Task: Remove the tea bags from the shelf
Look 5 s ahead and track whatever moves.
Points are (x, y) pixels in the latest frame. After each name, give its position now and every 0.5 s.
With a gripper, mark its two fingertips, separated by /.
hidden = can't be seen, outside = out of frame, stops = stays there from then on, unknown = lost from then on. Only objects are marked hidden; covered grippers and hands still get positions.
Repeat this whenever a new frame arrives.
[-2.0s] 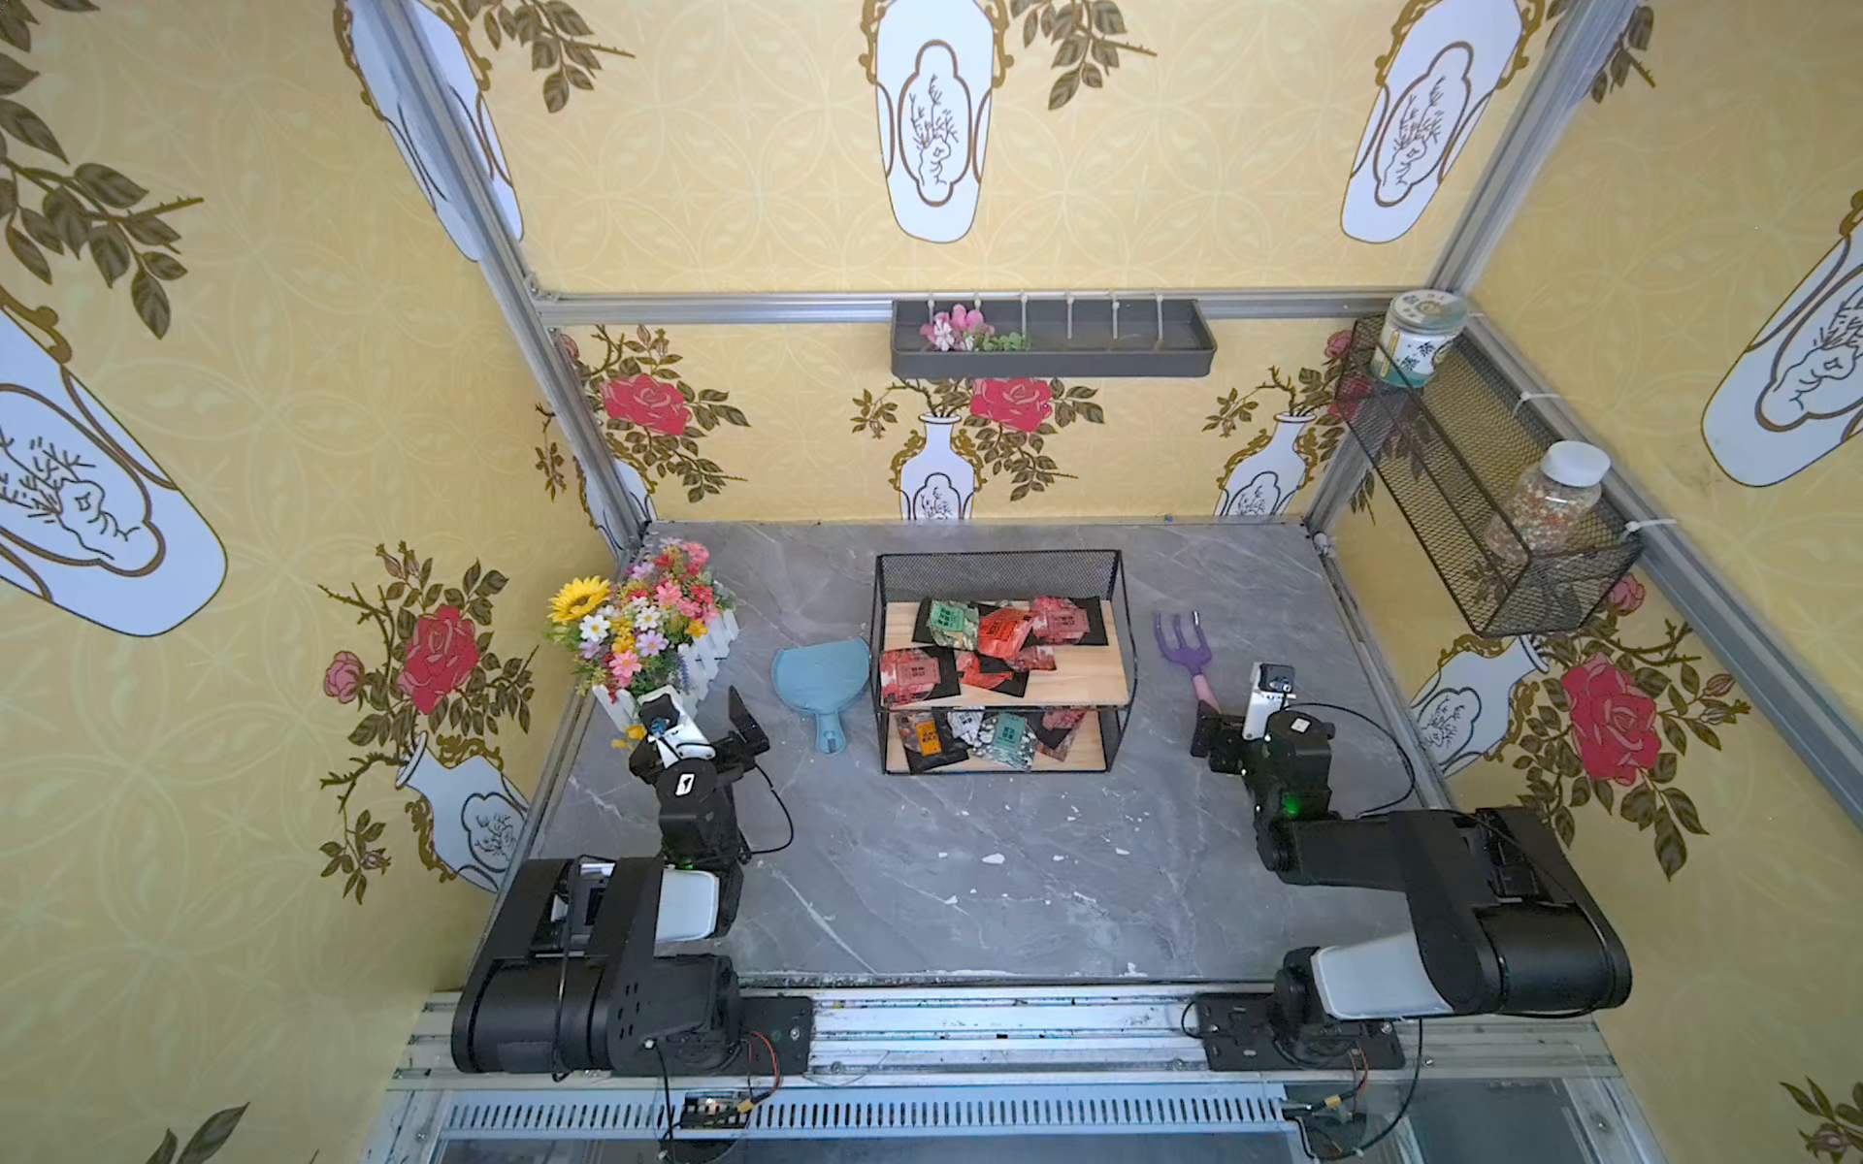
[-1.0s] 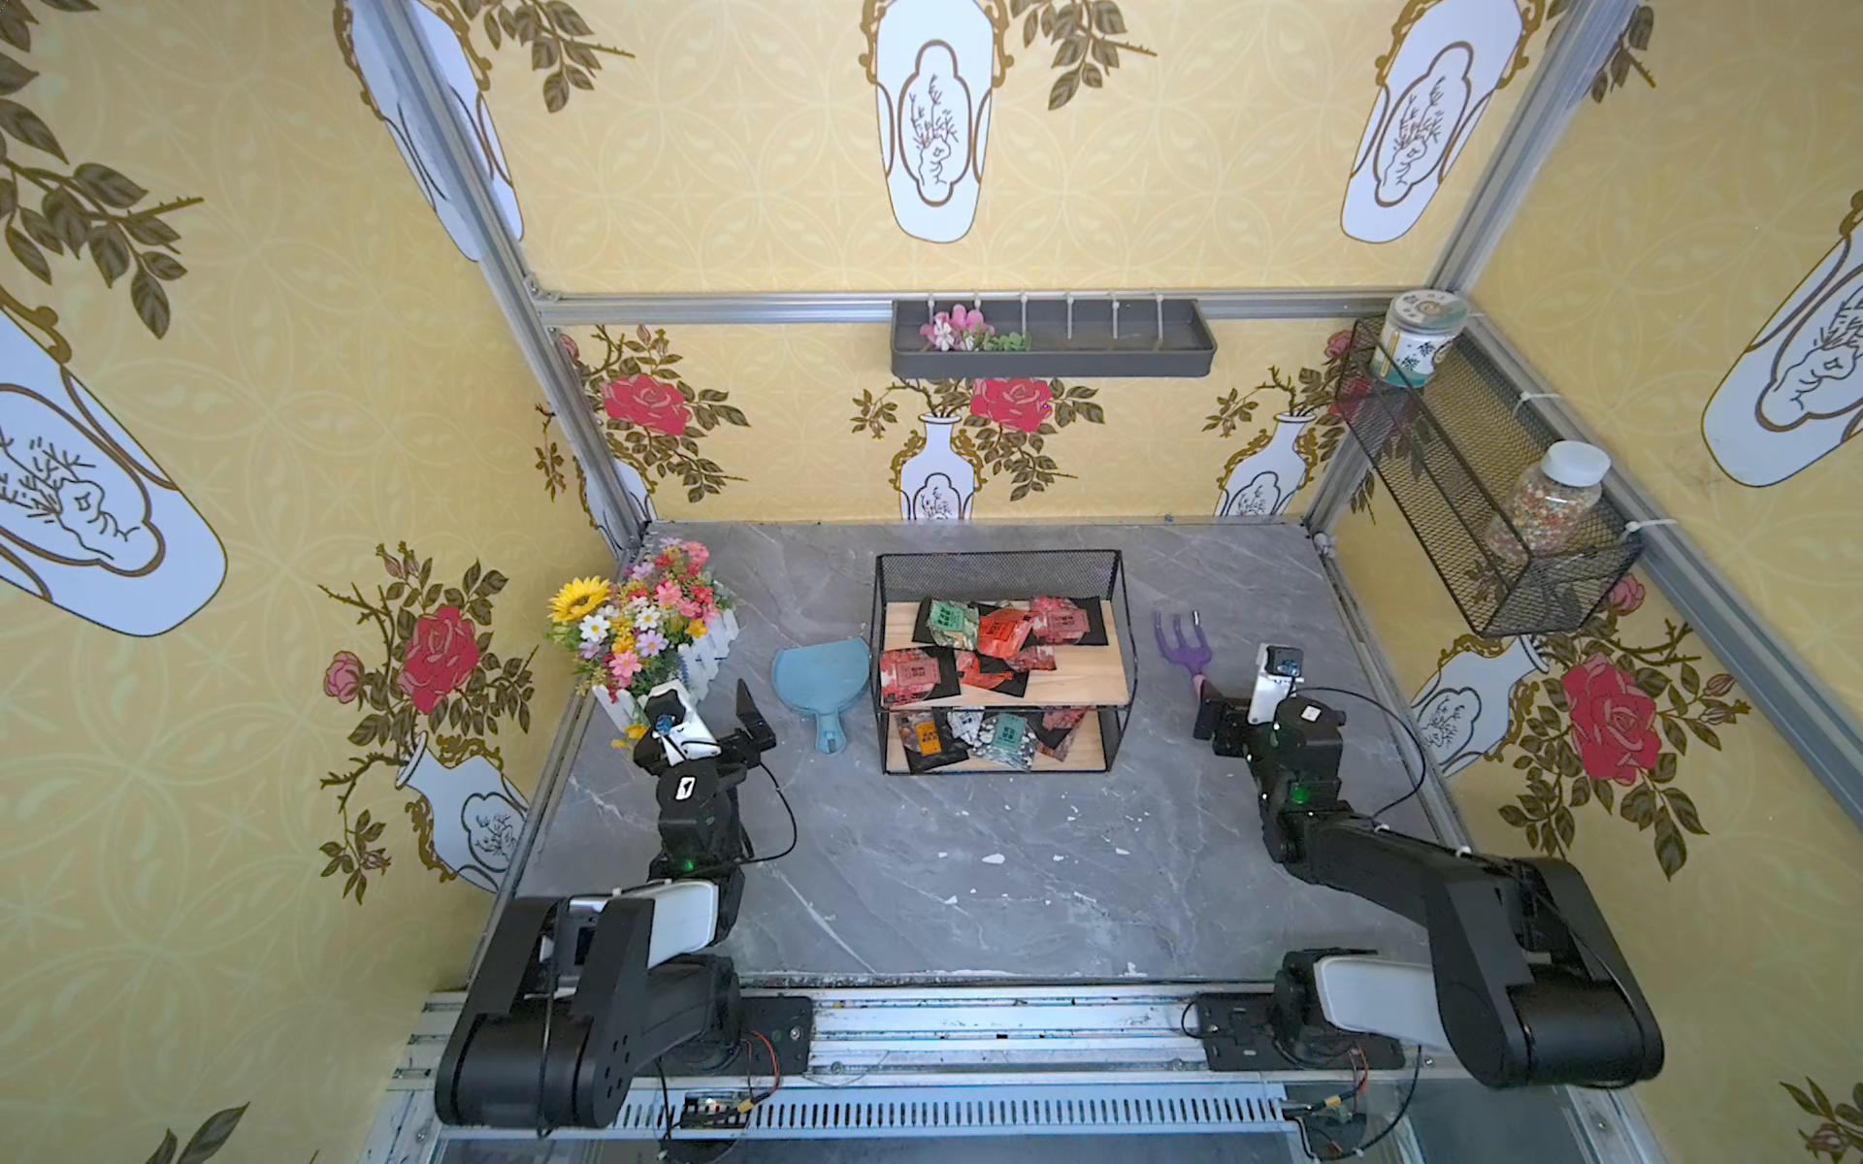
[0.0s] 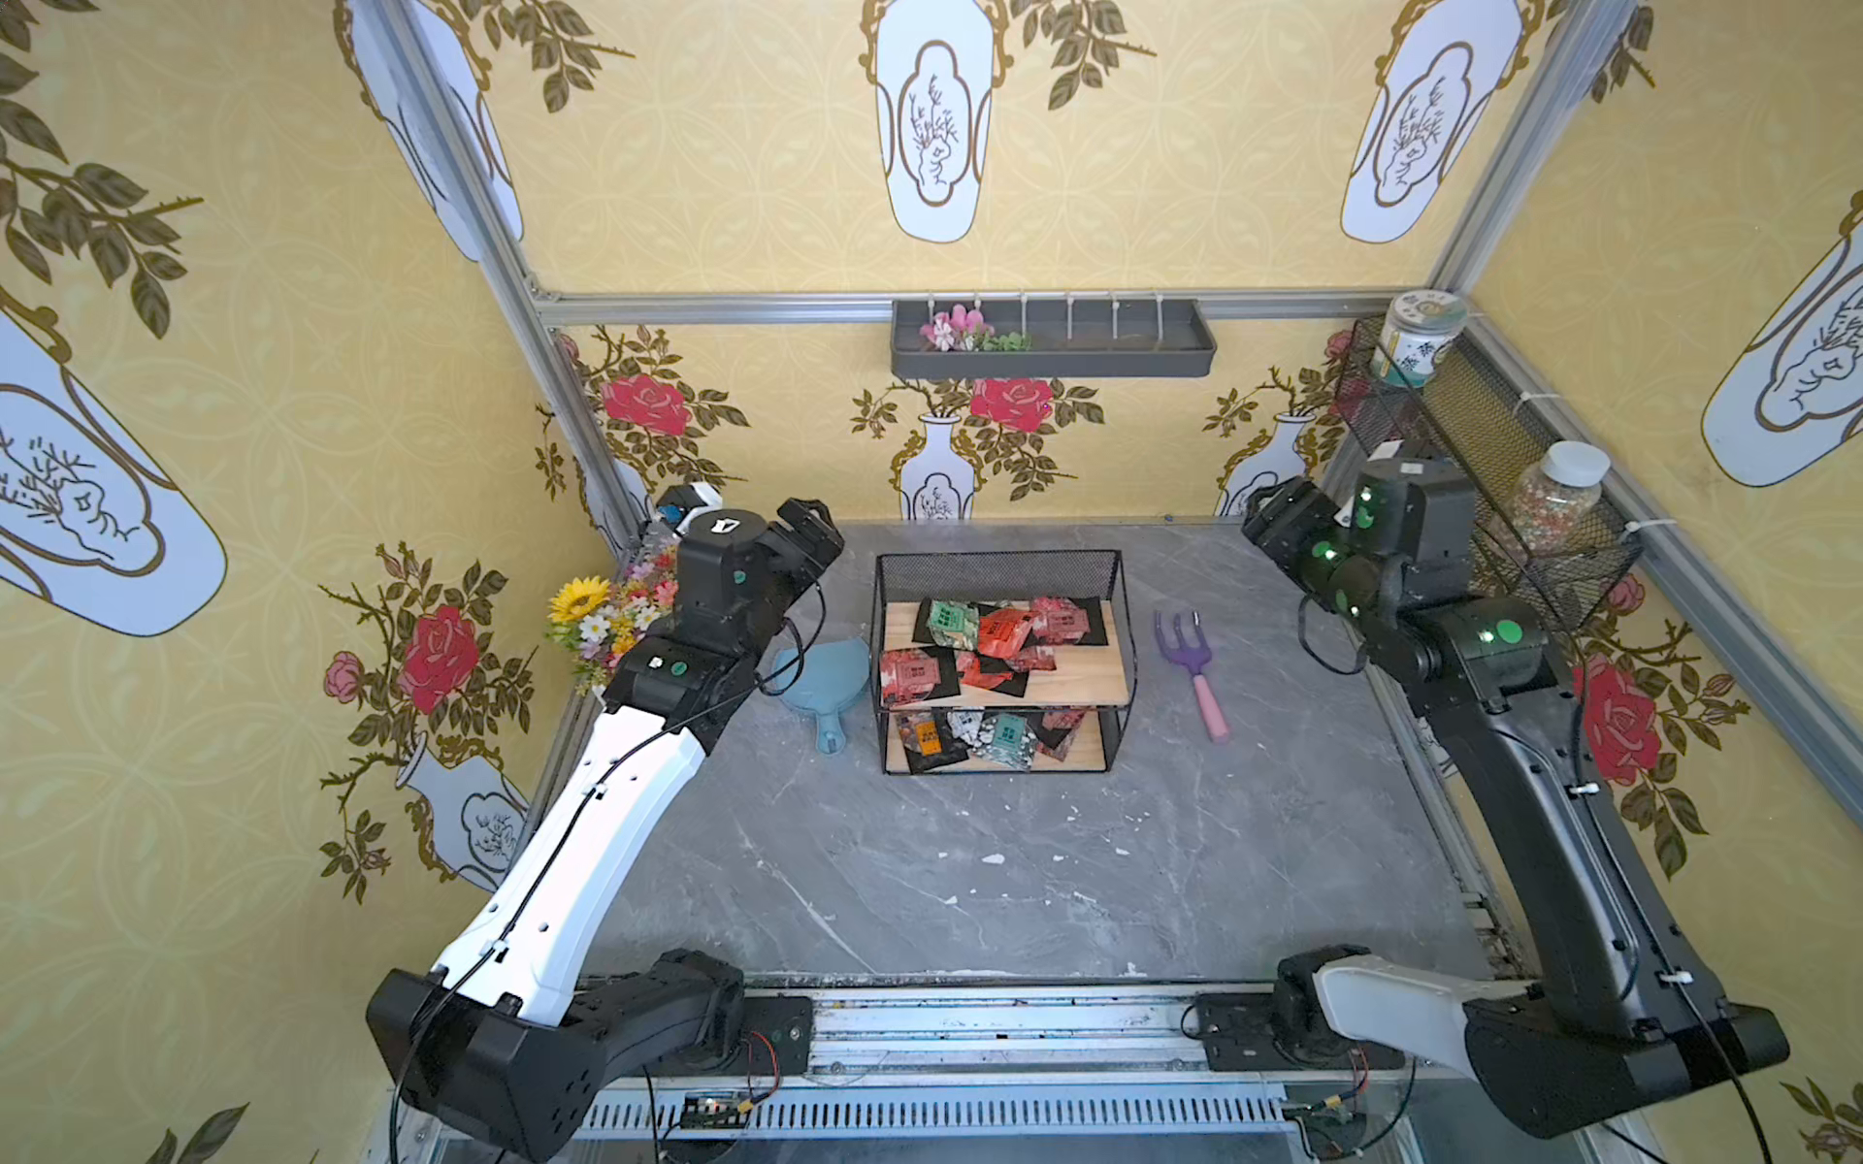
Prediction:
robot's left gripper: (768, 561)/(818, 506) (799, 628)/(833, 595) (842, 643)/(873, 624) (855, 651)/(879, 639) (871, 654)/(886, 647) stops
robot's right gripper: (1256, 496)/(1301, 536) (1131, 574)/(1186, 587) (1051, 609)/(1100, 611) (1018, 618)/(1059, 623) (1010, 615)/(1050, 621) (997, 620)/(1036, 624) (969, 606)/(1016, 607) (968, 580)/(1018, 579) (967, 602)/(1016, 601) (916, 586)/(973, 576) (903, 600)/(960, 583)

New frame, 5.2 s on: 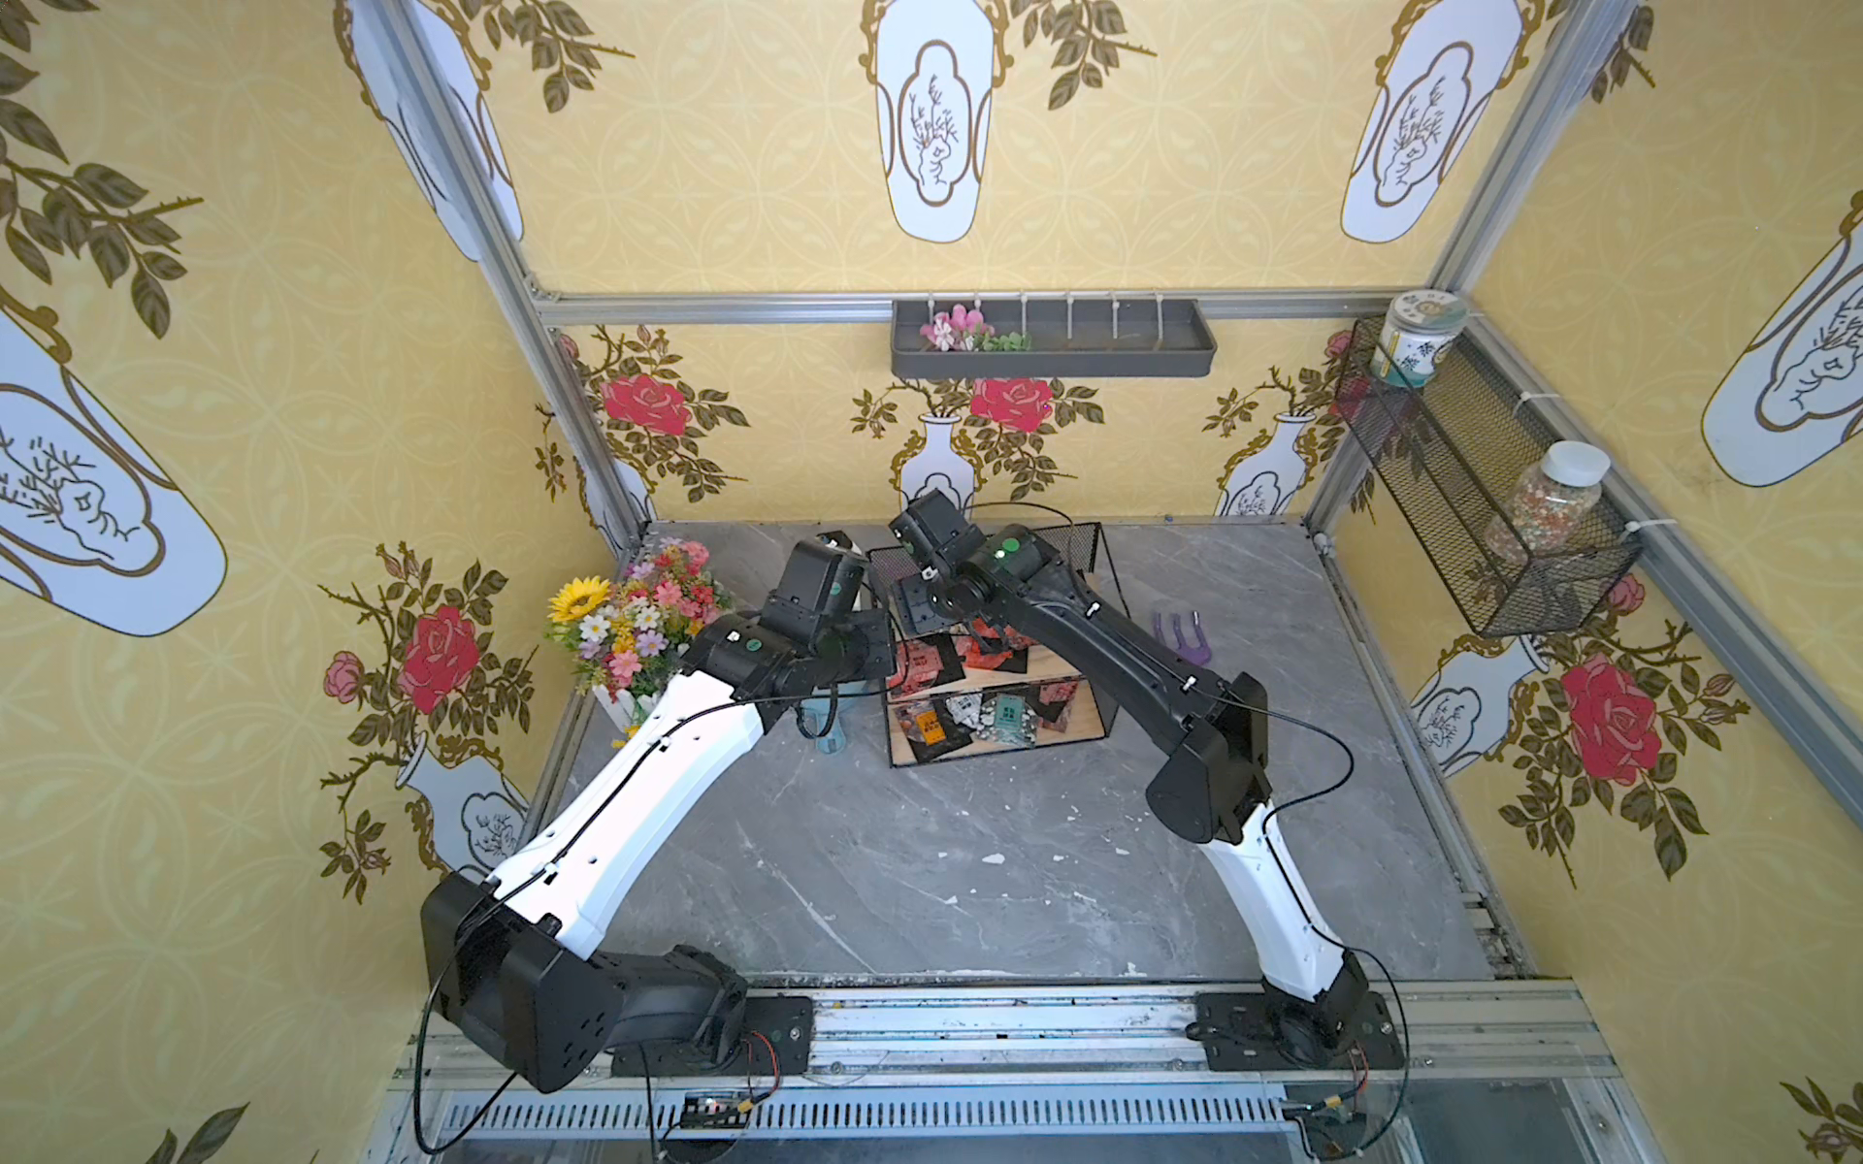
green tea bag: (934, 608) (934, 608) hidden hidden hidden hidden (1161, 818) stops
robot's right gripper: (908, 608)/(959, 592) (924, 610)/(951, 602) (934, 578)/(941, 577) (953, 577)/(959, 576) (1111, 764)/(1118, 764) (1157, 815)/(1166, 817) (1138, 801)/(1175, 808) (1080, 684)/(1136, 687) (1027, 591)/(1073, 601) (1014, 594)/(1051, 608) (1007, 592)/(1034, 604)

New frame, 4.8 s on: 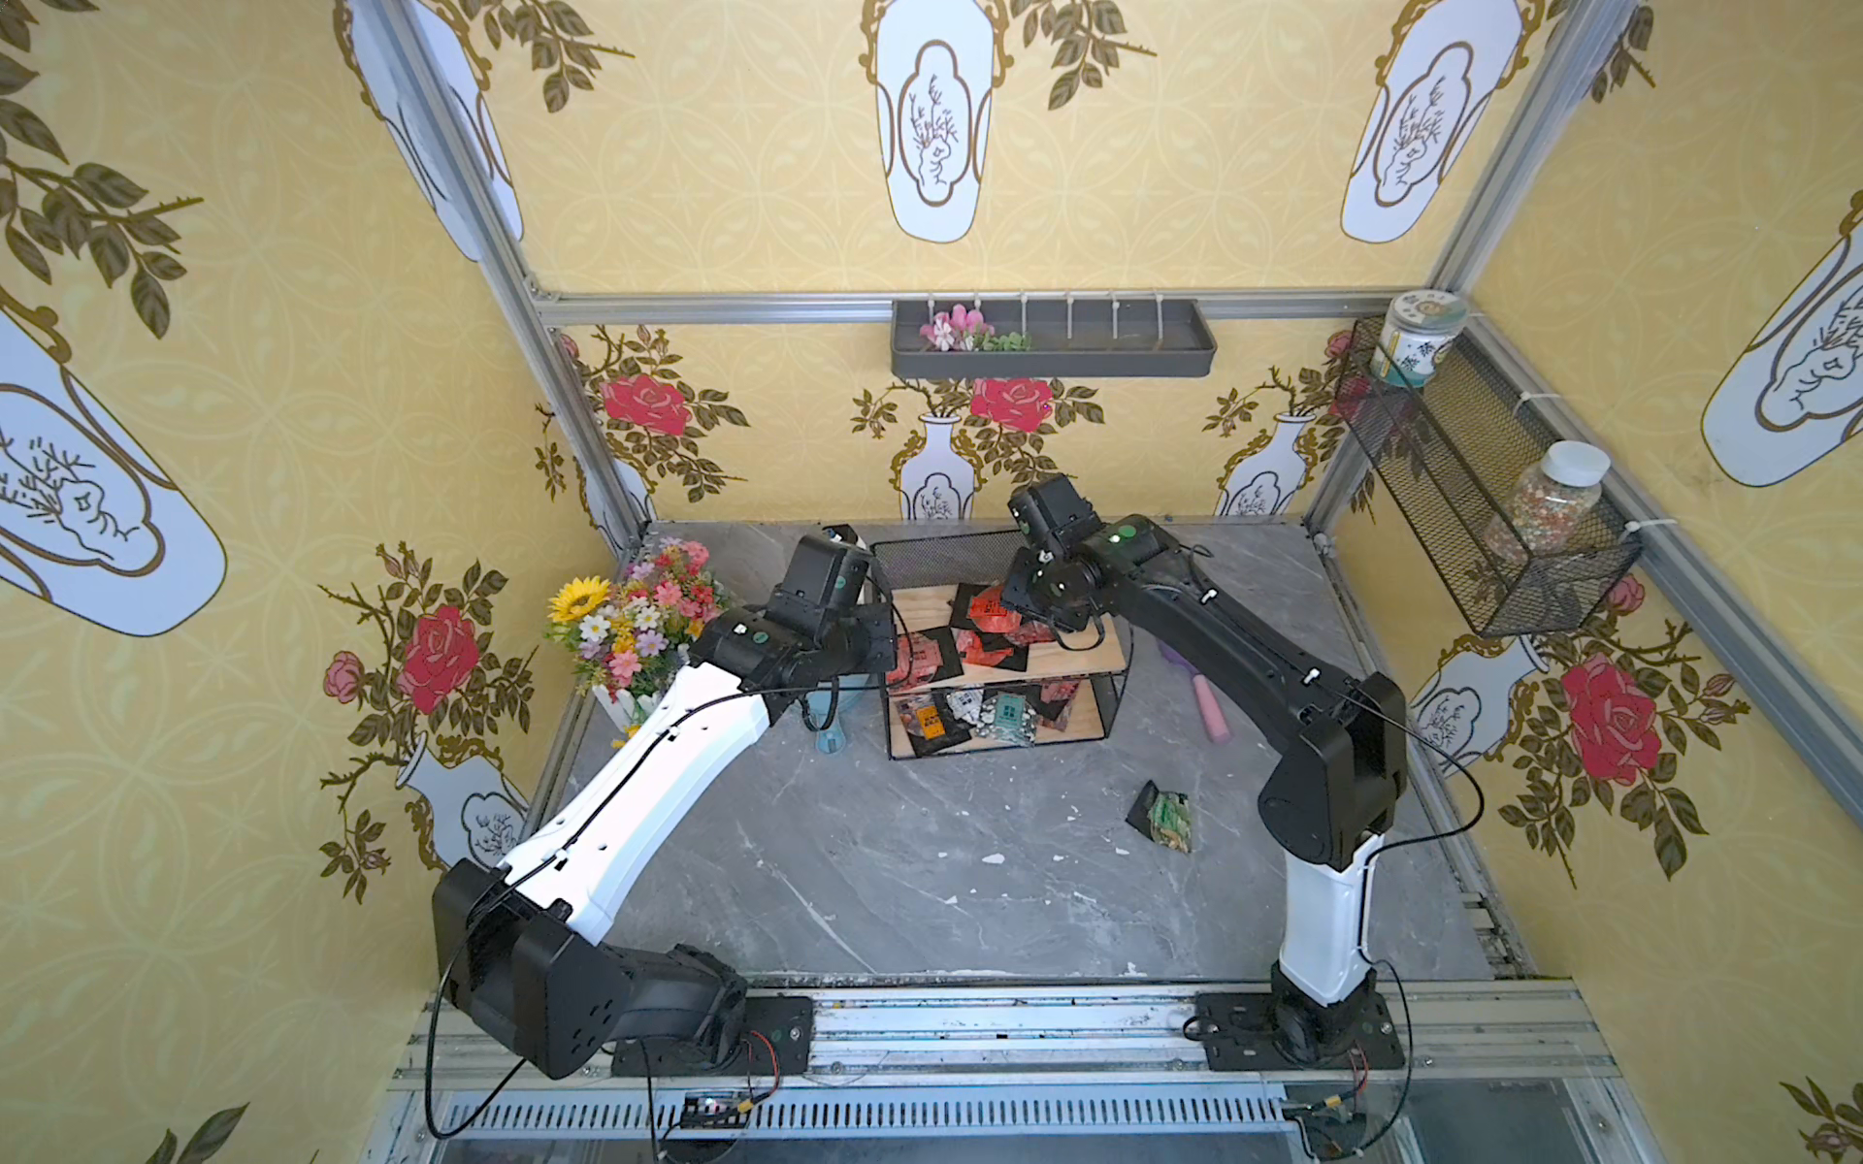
red tea bag: (987, 608) (987, 608) (984, 608) (985, 600) (995, 605) (1048, 708) (1135, 813) (1159, 845) (1163, 861) stops
robot's right gripper: (1009, 594)/(1040, 607) (1007, 590)/(1029, 601) (1016, 596)/(1020, 598) (1017, 579)/(1018, 580) (1010, 546)/(1011, 547) (1068, 681)/(1069, 681) (1160, 776)/(1161, 777) (1187, 809)/(1188, 810) (1193, 805)/(1213, 816) (1149, 715)/(1176, 725) (1063, 638)/(1090, 656)

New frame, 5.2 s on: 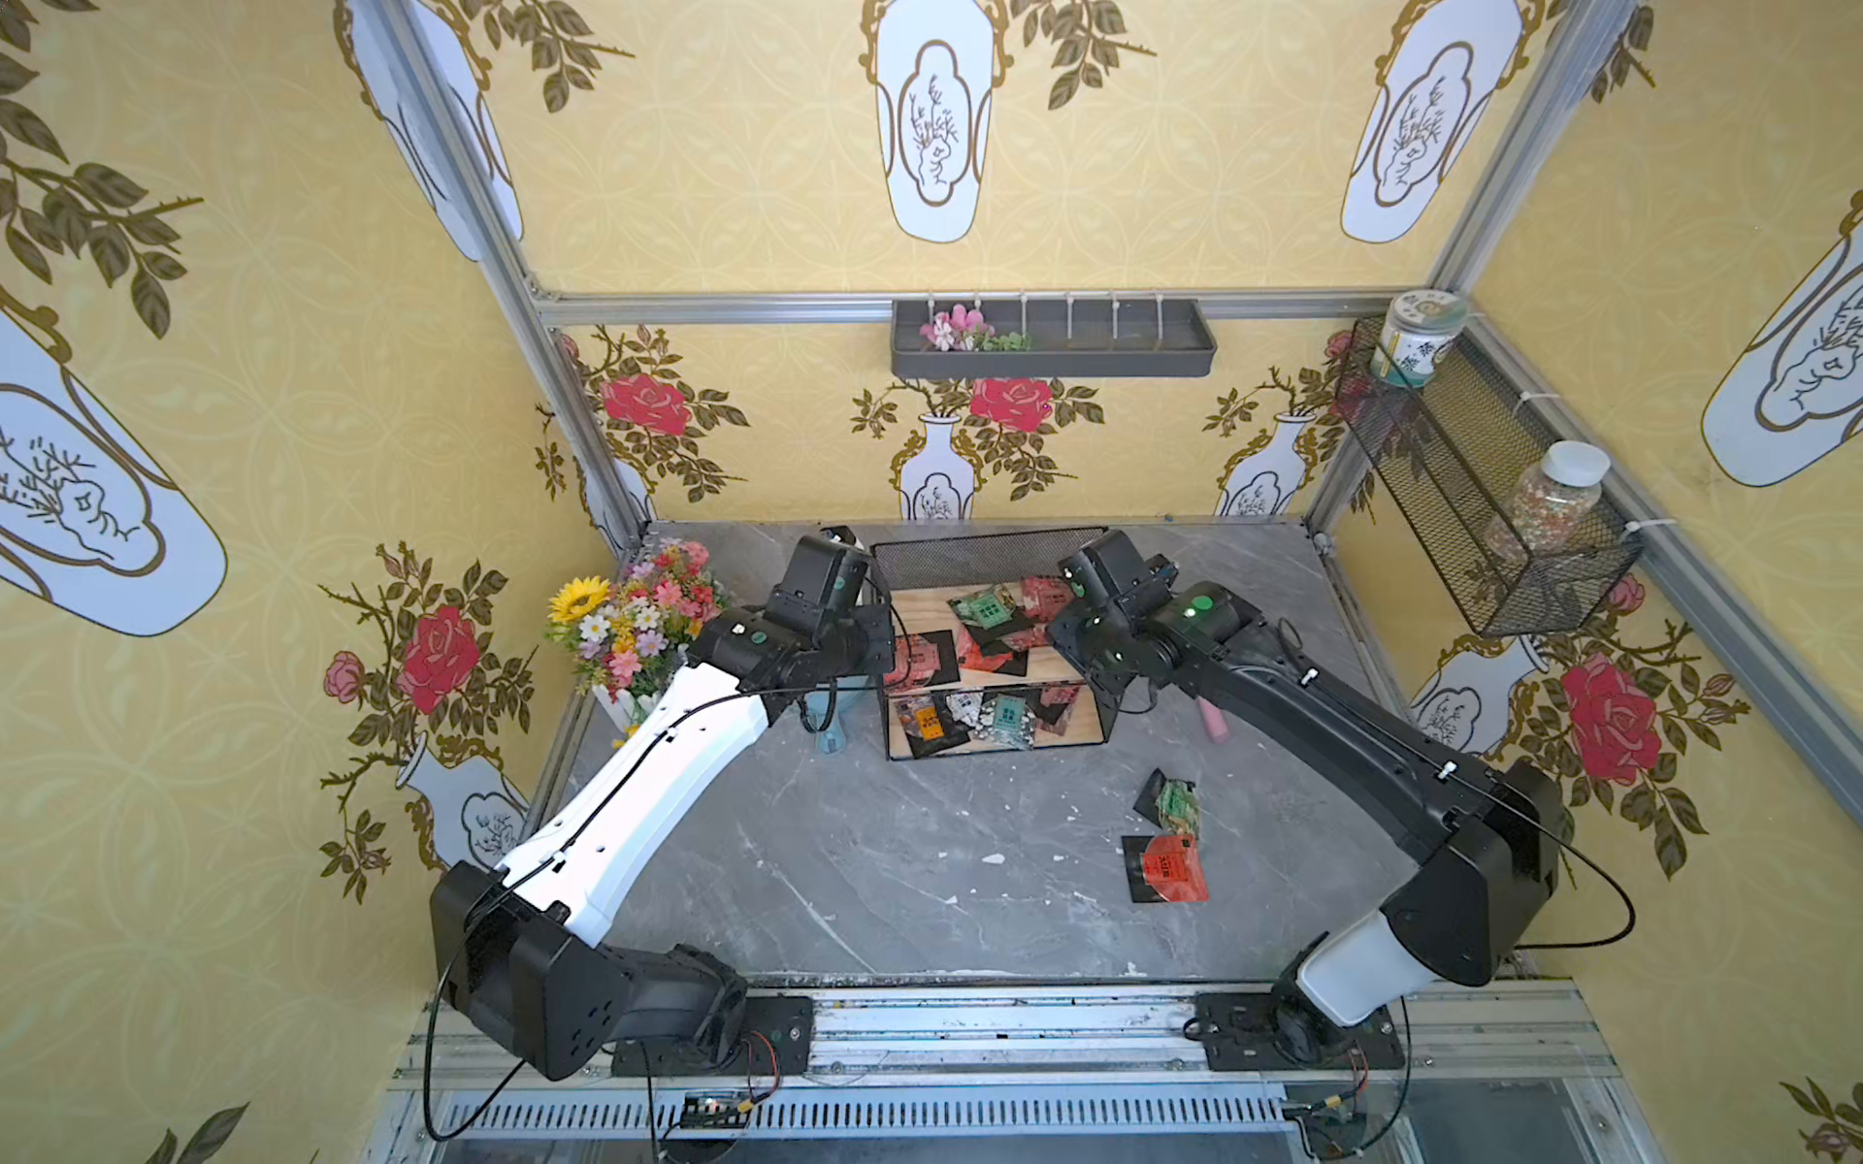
robot's right gripper: (1055, 630)/(1078, 653) (1041, 628)/(1057, 652) (1045, 629)/(1055, 647) (1044, 632)/(1055, 649) (1054, 592)/(1079, 618) (1023, 631)/(1050, 651) (1024, 640)/(1048, 661) (1026, 638)/(1040, 651) (1035, 636)/(1038, 639) stops

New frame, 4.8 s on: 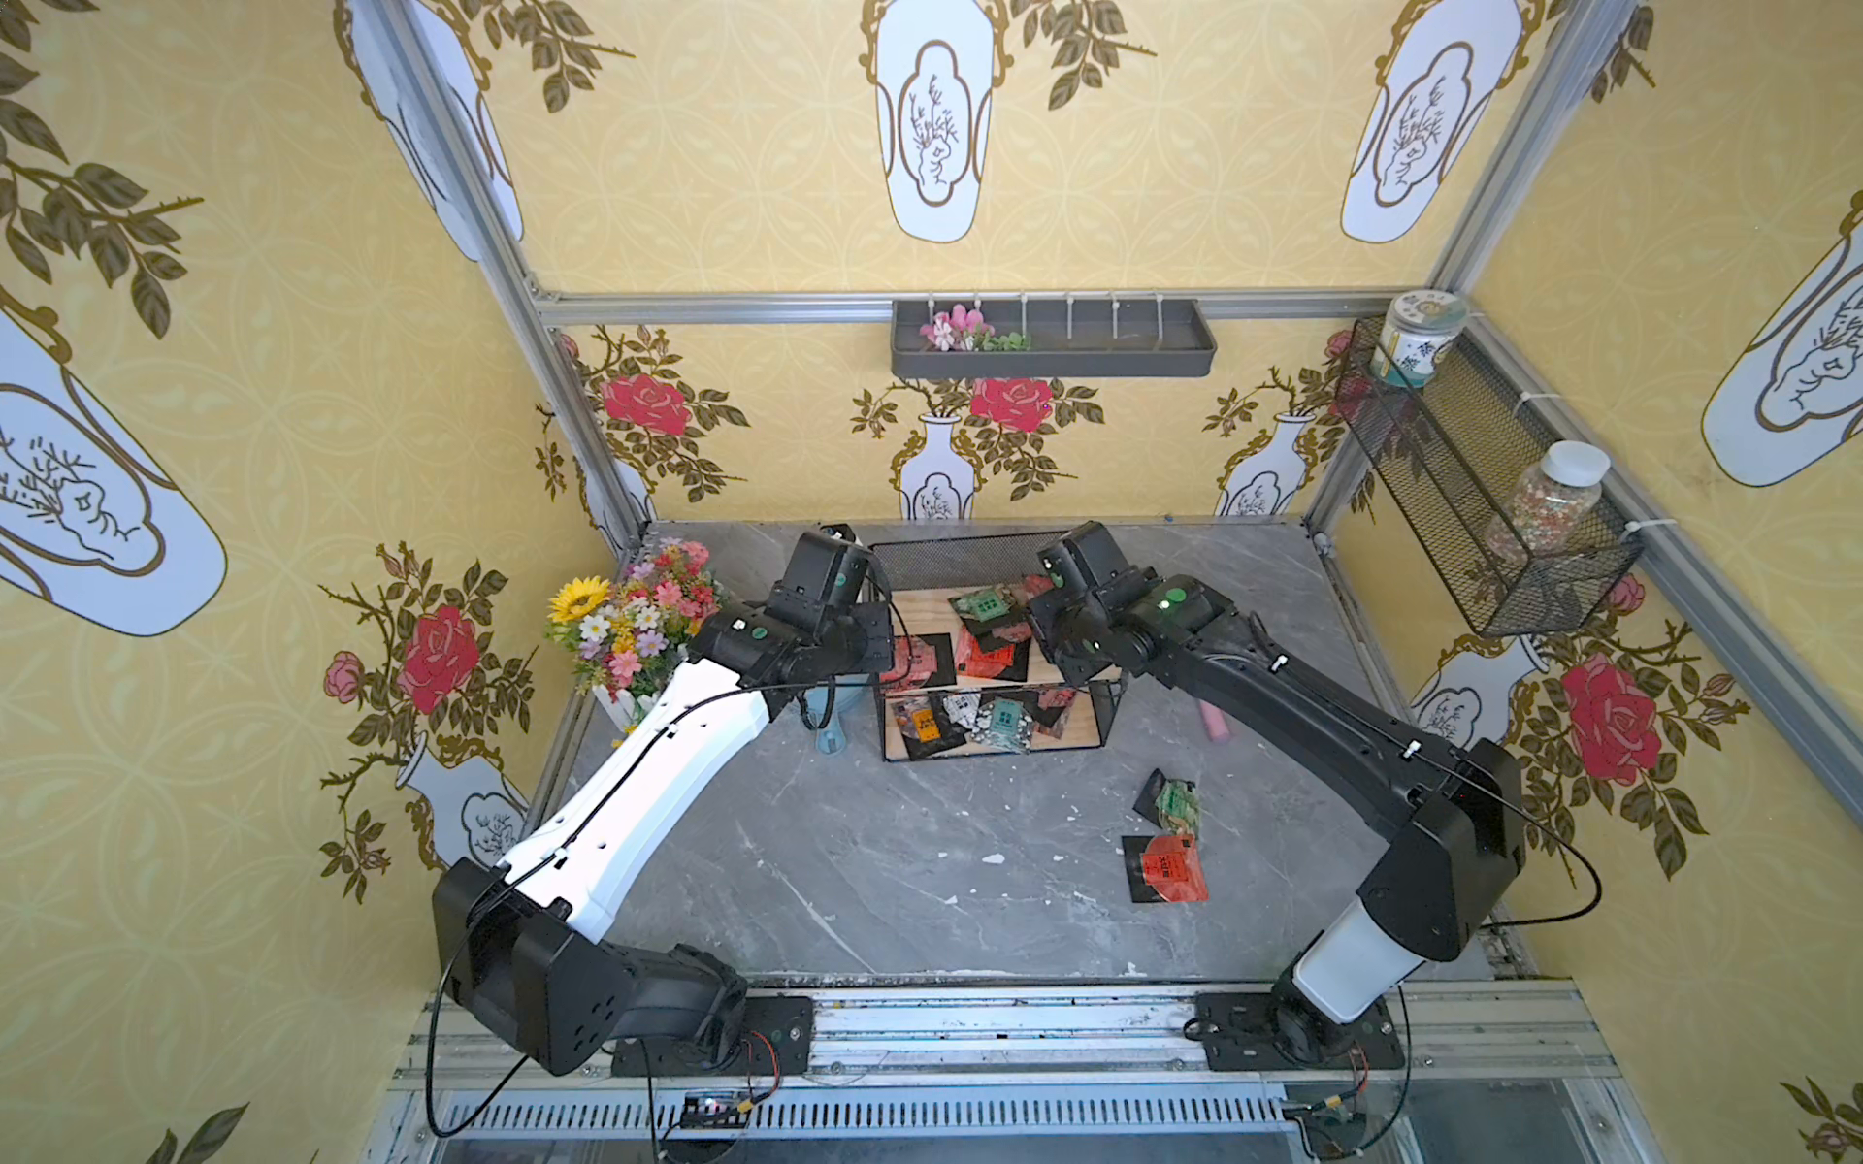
pink tea bag: (1010, 631) (1007, 631) (1007, 629) (1007, 623) (1007, 615) (1024, 609) (1086, 618) (1124, 723) (1149, 815) (1165, 845) (1167, 850)
robot's right gripper: (1038, 629)/(1039, 631) (1040, 633)/(1040, 634) (1039, 629)/(1040, 630) (1033, 616)/(1033, 617) (1032, 597)/(1032, 599) (1031, 581)/(1031, 583) (1071, 587)/(1071, 588) (1154, 687)/(1155, 689) (1170, 818)/(1171, 820) (1197, 821)/(1215, 841) (1145, 729)/(1192, 774)

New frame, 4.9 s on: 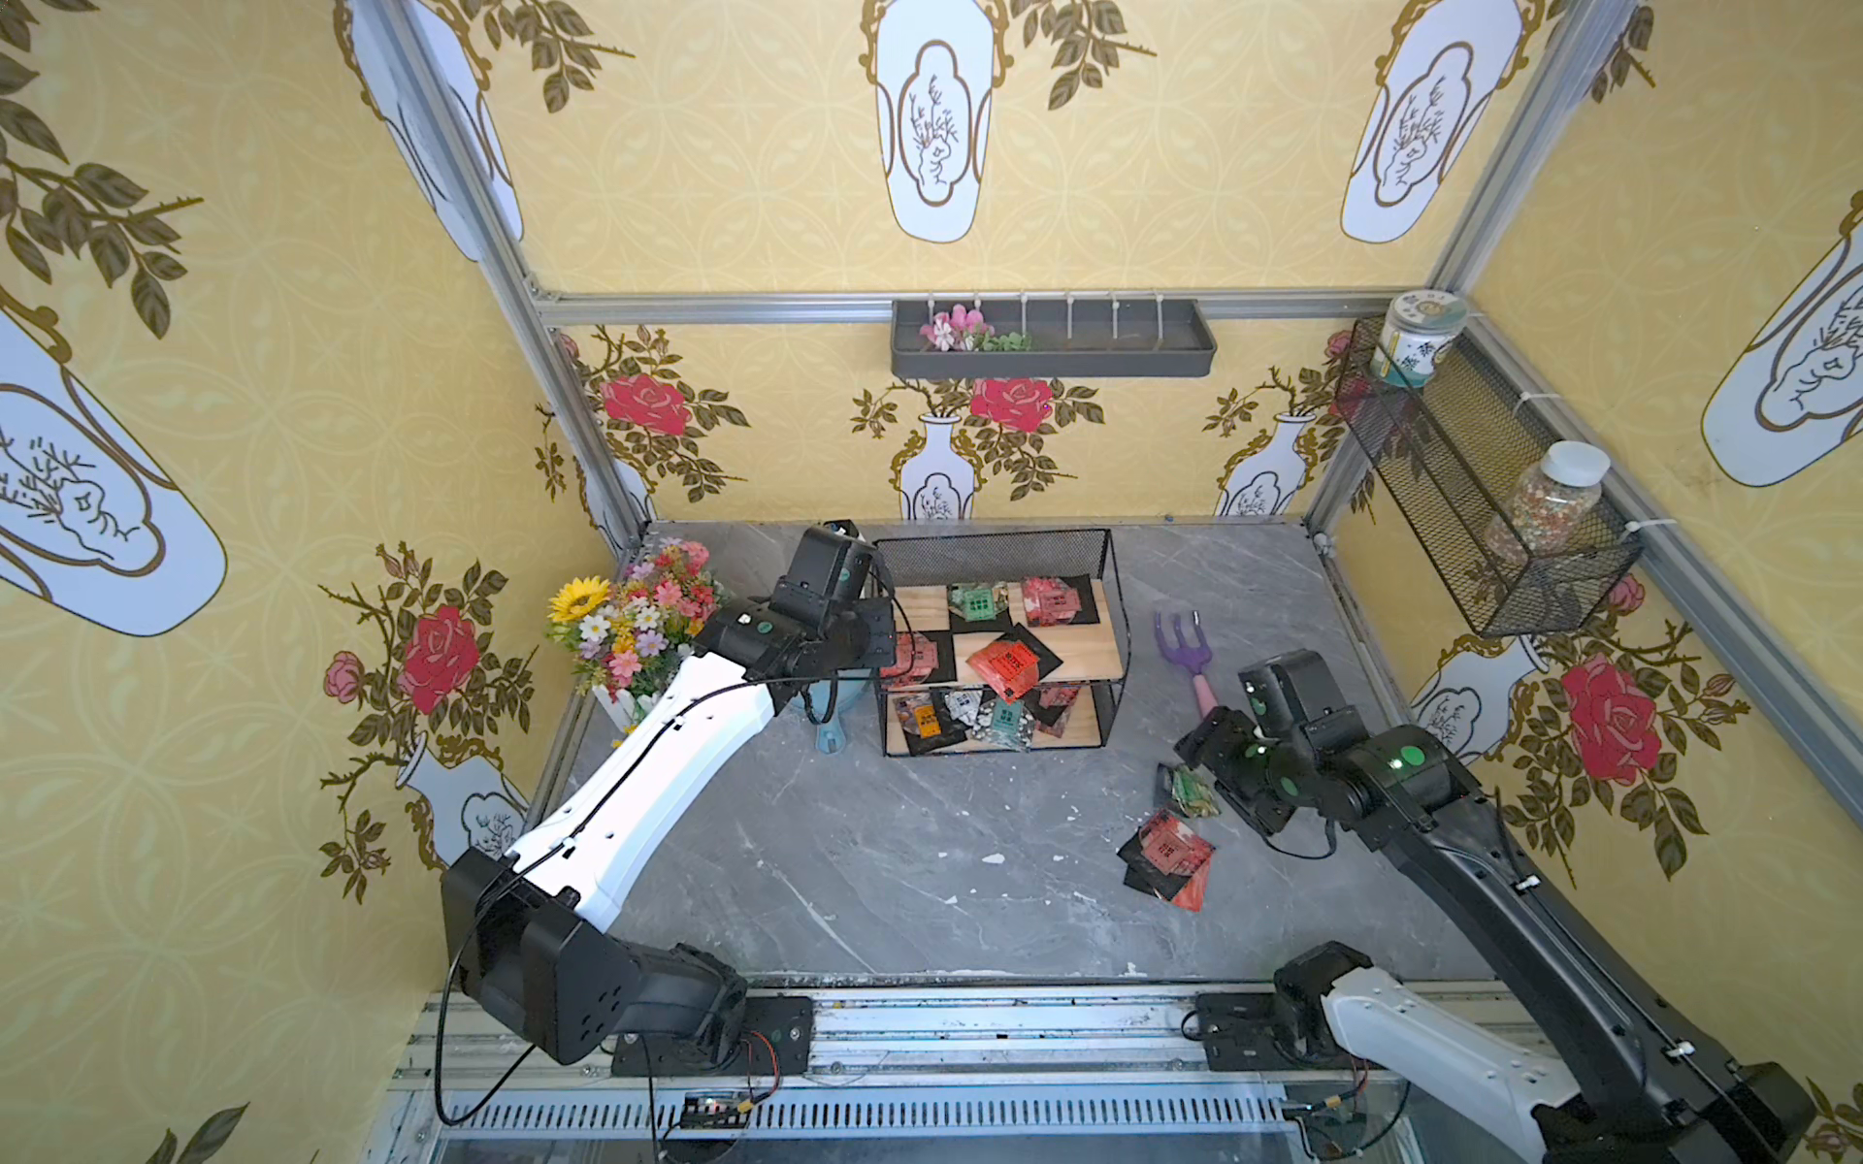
red tea bag: (1013, 663) (1013, 663) (1013, 661) (1015, 656) (1023, 652) (1032, 659) (1052, 674) (1115, 736) (1144, 800) (1150, 821) (1152, 830)
robot's right gripper: (1176, 747)/(1220, 789) (1046, 689)/(1077, 740) (1015, 668)/(1028, 710) (1011, 672)/(1016, 693) (1019, 668)/(1019, 670) (1028, 670)/(1028, 671) (1045, 673)/(1046, 675) (1114, 750)/(1115, 752) (1137, 811)/(1139, 813) (1147, 826)/(1148, 827) (1171, 825)/(1198, 846)

